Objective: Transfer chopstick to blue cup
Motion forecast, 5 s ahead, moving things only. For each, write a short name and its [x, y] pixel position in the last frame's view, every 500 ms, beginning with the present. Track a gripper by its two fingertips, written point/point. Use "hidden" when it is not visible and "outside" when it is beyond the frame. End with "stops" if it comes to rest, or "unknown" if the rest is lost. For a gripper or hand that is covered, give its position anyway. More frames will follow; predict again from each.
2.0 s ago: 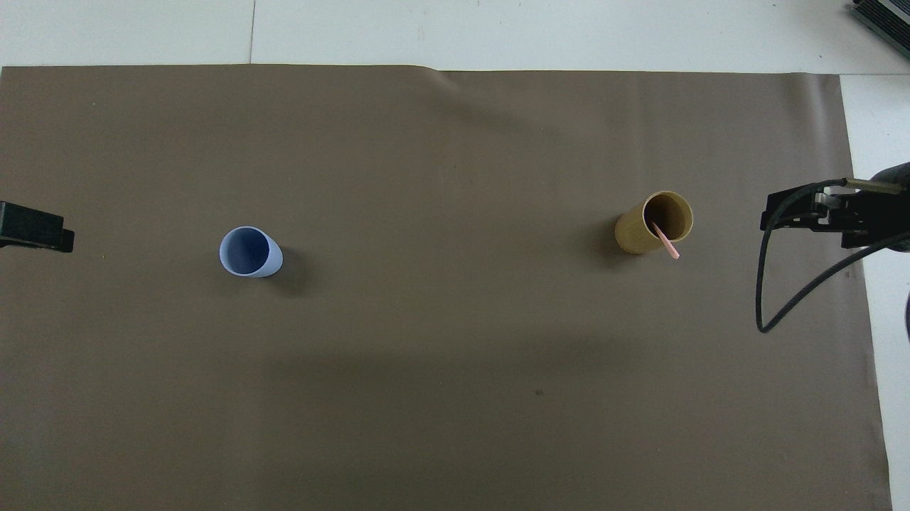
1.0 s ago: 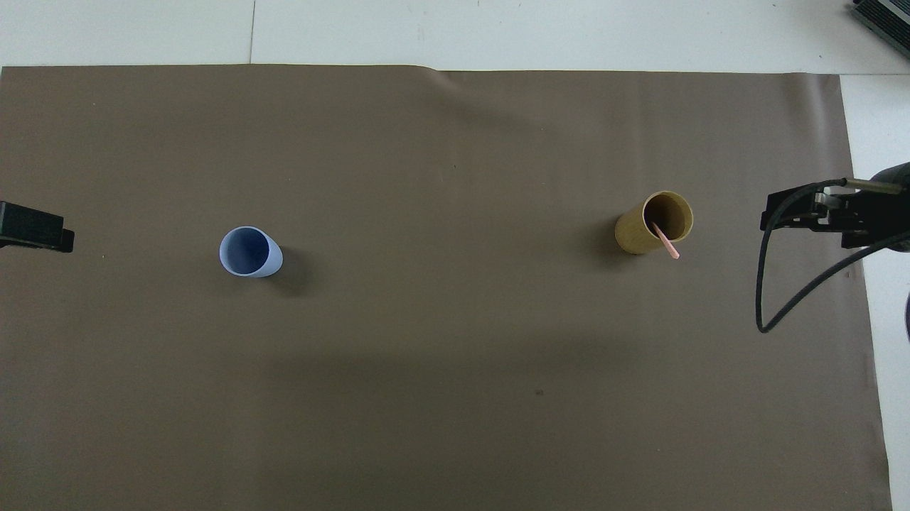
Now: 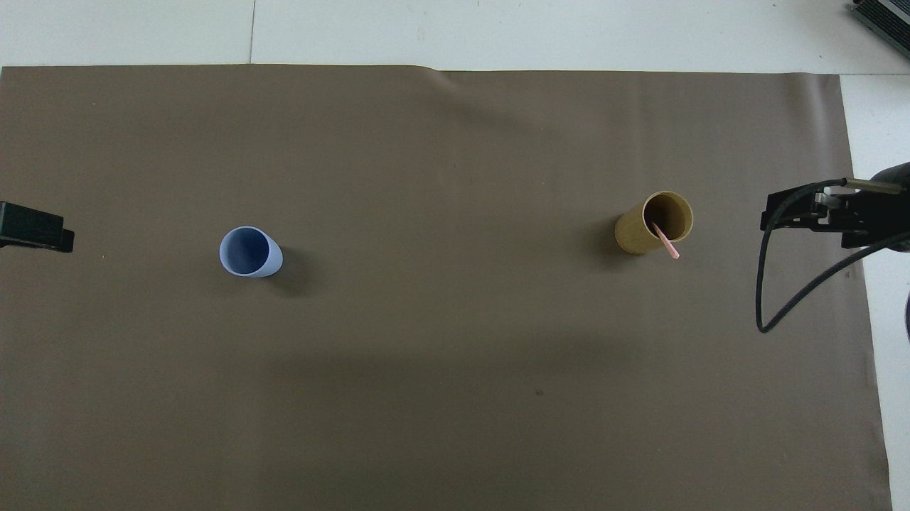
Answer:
blue cup: [250, 253] [250, 253] [250, 253] [250, 253] [250, 253] [250, 253] [250, 253] [250, 252] [269, 227] [350, 234] [407, 250]
robot's left gripper: [61, 240]/outside [61, 240]/outside [61, 240]/outside [64, 245]/outside [134, 228]/[59, 229] [219, 246]/[159, 246] [249, 255]/[196, 254] [235, 249]/[214, 249] [232, 229]/[230, 230] [330, 225]/[328, 226] [382, 259]/[380, 259]

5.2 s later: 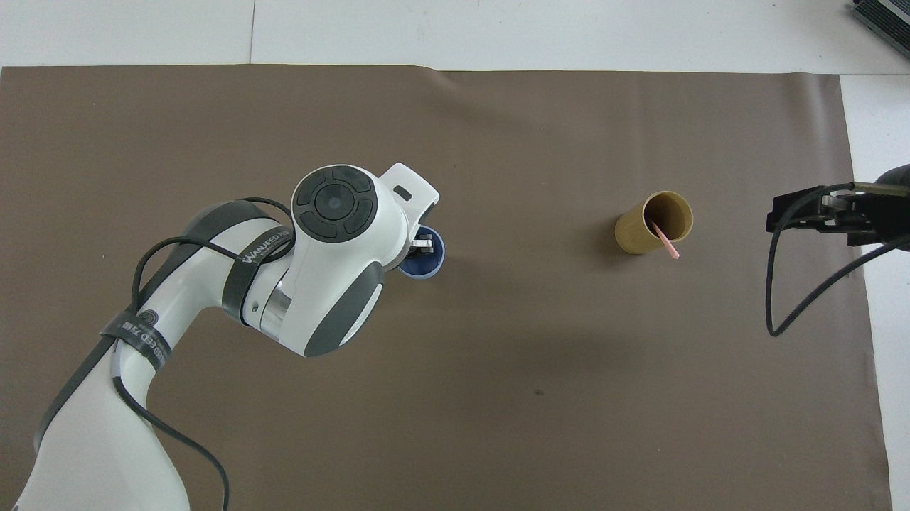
blue cup: [418, 253] [438, 250] stops
pink chopstick: [661, 236] [661, 236] [661, 236] [661, 236] [661, 236] [661, 236] [661, 236] [661, 236] [661, 234] [665, 223] [672, 207]
robot's left gripper: [393, 255]/[391, 255] [413, 251]/[411, 251] [416, 252]/[414, 252] [420, 253]/[418, 253] [435, 242]/[404, 246] [398, 201]/[337, 214] [289, 187]/[219, 199] [170, 189]/[94, 198] [66, 208]/outside [38, 236]/outside [46, 240]/outside
robot's right gripper: [850, 236]/[773, 223] [838, 224]/[762, 212] [800, 217]/[726, 209] [791, 216]/[717, 209] [788, 217]/[715, 210] [756, 222]/[685, 218] [713, 227]/[648, 232] [704, 245]/[647, 253] [679, 252]/[671, 253] [686, 239]/[680, 240] [705, 229]/[698, 229]

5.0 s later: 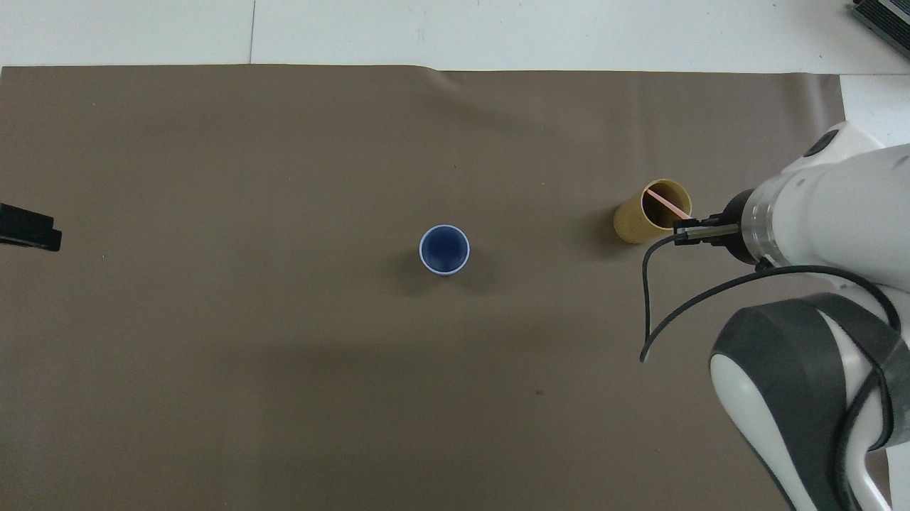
pink chopstick: [673, 207] [669, 199] [609, 204] [524, 221] [486, 230] [465, 224] [462, 227] [463, 245] [468, 257] stops
robot's left gripper: [48, 239]/outside [27, 246]/outside [32, 245]/outside [67, 242]/outside [89, 243]/[3, 242] [99, 244]/[13, 242] [82, 242]/outside stops
robot's right gripper: [704, 230]/[697, 231] [709, 223]/[701, 223] [643, 216]/[637, 211] [535, 229]/[531, 222] [476, 238]/[473, 231] [465, 224]/[462, 217] [457, 230]/[455, 223] [461, 248]/[458, 242] [469, 270]/[450, 230] [564, 272]/[512, 220] [739, 238]/[664, 215]

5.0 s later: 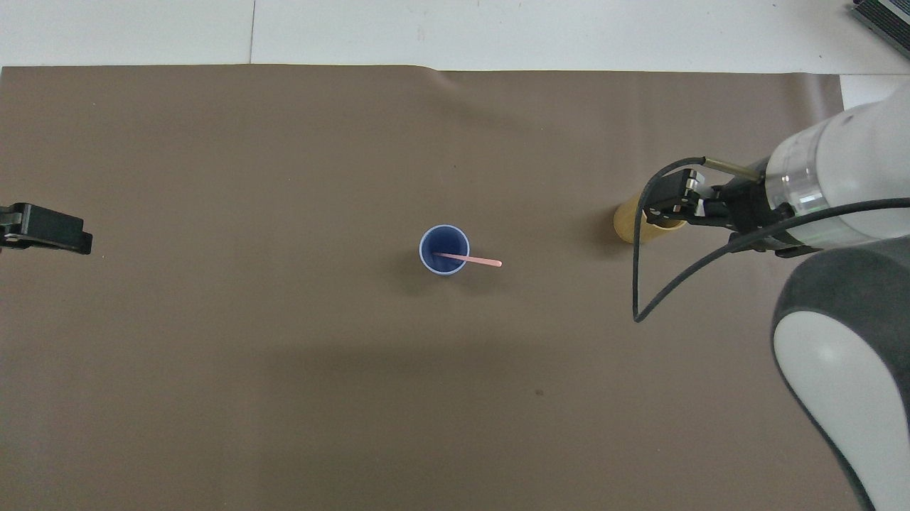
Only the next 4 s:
robot's right gripper: [728, 241]/[654, 215] [837, 242]/[751, 232] [854, 247]/[767, 239] stops

